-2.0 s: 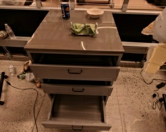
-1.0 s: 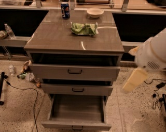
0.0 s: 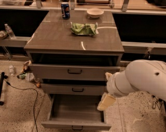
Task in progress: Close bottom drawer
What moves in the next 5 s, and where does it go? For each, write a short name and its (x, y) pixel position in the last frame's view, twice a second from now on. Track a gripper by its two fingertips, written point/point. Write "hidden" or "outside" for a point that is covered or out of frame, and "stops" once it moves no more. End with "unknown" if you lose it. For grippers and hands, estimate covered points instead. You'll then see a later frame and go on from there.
robot gripper with tan fingers: (106, 73)/(99, 109) (105, 76)/(99, 111) (104, 85)/(96, 118) (101, 90)/(95, 122) (100, 94)/(95, 123) (101, 95)/(96, 123) (102, 96)/(98, 123) (102, 103)/(97, 129) (100, 108)/(96, 131) (97, 111)/(94, 131) (94, 113)/(92, 127)

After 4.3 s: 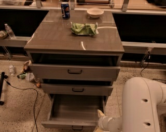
gray drawer with black handle: (77, 113) (77, 112) (77, 110) (78, 108) (78, 105) (78, 104) (78, 104) (78, 104) (78, 104) (78, 103) (78, 101)
robot gripper with tan fingers: (98, 110)/(94, 131) (95, 112)/(93, 129) (93, 114)/(91, 125) (91, 114)/(90, 120) (90, 109)/(90, 112) (90, 106)/(90, 108) (92, 109)/(91, 111) (93, 112)/(93, 115) (93, 116)/(92, 118) (91, 115)/(91, 117) (91, 111)/(90, 113)

